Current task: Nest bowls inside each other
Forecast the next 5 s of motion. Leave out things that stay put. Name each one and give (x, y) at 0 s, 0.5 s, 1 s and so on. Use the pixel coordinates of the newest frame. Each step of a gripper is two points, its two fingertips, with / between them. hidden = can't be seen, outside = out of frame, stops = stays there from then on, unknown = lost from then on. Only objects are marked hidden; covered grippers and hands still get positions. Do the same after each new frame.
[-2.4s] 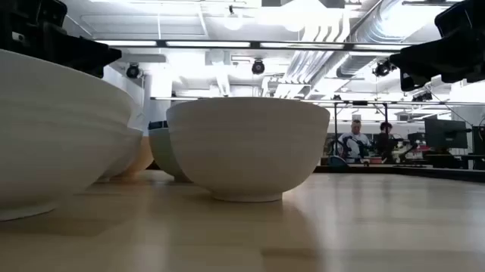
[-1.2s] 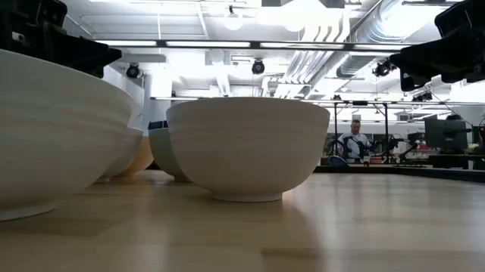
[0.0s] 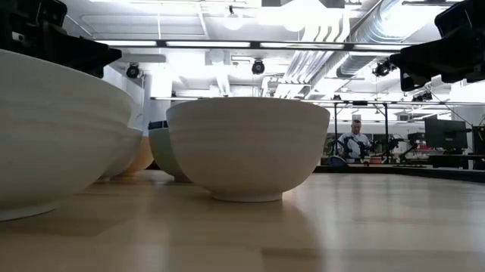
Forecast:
robot's left gripper: (123, 55)/(112, 52) (123, 41)/(112, 32) (122, 24)/(111, 10) (124, 48)/(114, 36) (124, 44)/(113, 30) (124, 43)/(113, 30) (126, 46)/(117, 32) (127, 63)/(120, 50) stops
robot's right gripper: (400, 54)/(391, 59) (400, 54)/(391, 59) (400, 54)/(391, 59) (400, 40)/(391, 48) (400, 24)/(391, 34) (388, 35)/(382, 44) (385, 35)/(379, 45) (387, 10)/(381, 20) outside outside/(328, 4) outside

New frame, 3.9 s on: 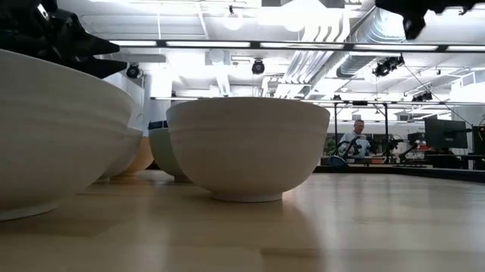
robot's left gripper: (128, 66)/(122, 52) (128, 66)/(122, 52) (128, 66)/(122, 52) (128, 64)/(122, 54) (128, 64)/(122, 54) (128, 64)/(122, 54) (130, 71)/(123, 61) (131, 81)/(125, 72) stops
robot's right gripper: outside/(372, 4) outside/(335, 2) outside outside (308, 44)/(310, 54) (304, 84)/(308, 95) (293, 87)/(300, 97) (267, 88)/(275, 100) (287, 93)/(294, 102) (280, 111)/(286, 117) (266, 120)/(272, 124)

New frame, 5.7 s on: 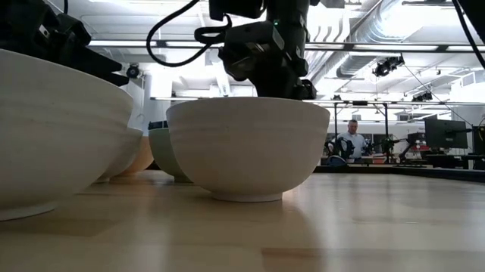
beige bowl: (248, 148) (242, 147) (239, 125) (223, 73) (217, 73) (211, 95) (205, 116) (205, 134) (227, 136) (246, 143) (255, 146)
green bowl: (196, 154) (196, 154) (196, 154) (196, 154) (196, 154) (196, 154) (196, 154) (201, 154) (226, 152) (247, 154) (256, 155)
robot's left gripper: (130, 82)/(124, 71) (130, 82)/(124, 71) (130, 82)/(124, 71) (130, 82)/(125, 72) (132, 81)/(126, 73) (133, 83)/(130, 77) stops
robot's right gripper: (270, 133)/(275, 135) (272, 134)/(273, 134) (271, 116)/(271, 116) (258, 86)/(258, 86) (250, 80)/(250, 80) (240, 98)/(240, 98) (234, 108)/(234, 108) (237, 128)/(237, 128) (265, 137)/(265, 137) (277, 133)/(277, 133) (281, 124)/(281, 124)

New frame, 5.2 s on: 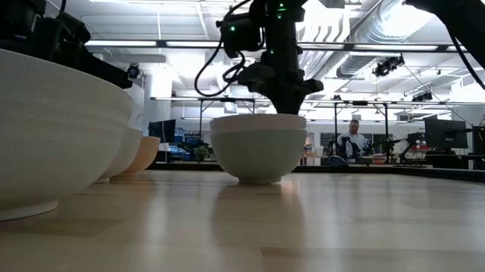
orange bowl: (127, 155) (127, 155) (127, 155) (127, 155) (127, 155) (127, 155) (127, 155) (127, 155) (127, 155) (127, 155) (139, 154)
robot's left gripper: (134, 85)/(130, 79) (134, 85)/(130, 79) (134, 86)/(133, 80) (129, 80)/(132, 76) (116, 67)/(122, 63) (120, 64)/(126, 59) (105, 91)/(114, 89) (96, 120)/(107, 118) (93, 137)/(104, 137) (100, 141)/(105, 141) (111, 140)/(111, 140)
robot's right gripper: (288, 130)/(288, 130) (282, 131)/(288, 131) (245, 83)/(251, 89) outside outside outside outside outside outside stops

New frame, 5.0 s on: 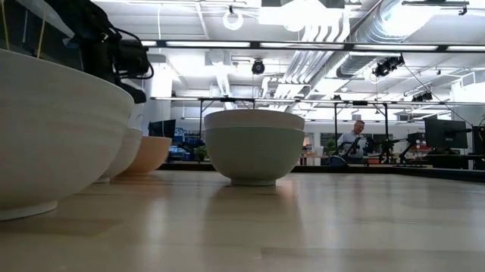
orange bowl: (139, 154) (165, 125) (200, 93) (234, 90) (245, 90) (251, 91) (256, 97) (254, 119) (255, 129) (256, 134) (256, 134)
robot's left gripper: (111, 140)/(111, 140) (141, 112)/(141, 112) (182, 89)/(182, 89) (218, 95)/(218, 95) (228, 93)/(228, 93) (238, 88)/(238, 88) (239, 103)/(239, 103) (238, 109)/(238, 109) (238, 116)/(238, 116) (240, 115)/(245, 111) (211, 98)/(213, 95)

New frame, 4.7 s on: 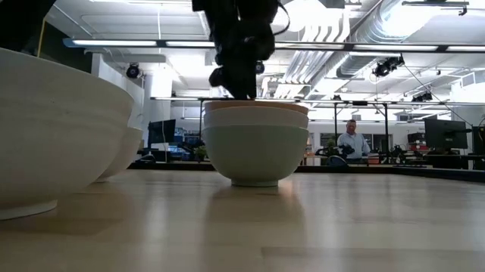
white bowl: (95, 153) (95, 153) (95, 153) (95, 153) (95, 153) (95, 153) (95, 153) (95, 153) (102, 147) (113, 135) (122, 126)
robot's left gripper: (245, 106)/(252, 100) (187, 96)/(185, 93) (153, 105)/(145, 100) (123, 113)/(115, 109) (134, 83)/(129, 78) (100, 105)/(93, 101) (106, 112)/(100, 106) (116, 135)/(111, 131) (120, 139)/(119, 138) (120, 138)/(120, 138) (144, 106)/(144, 106)

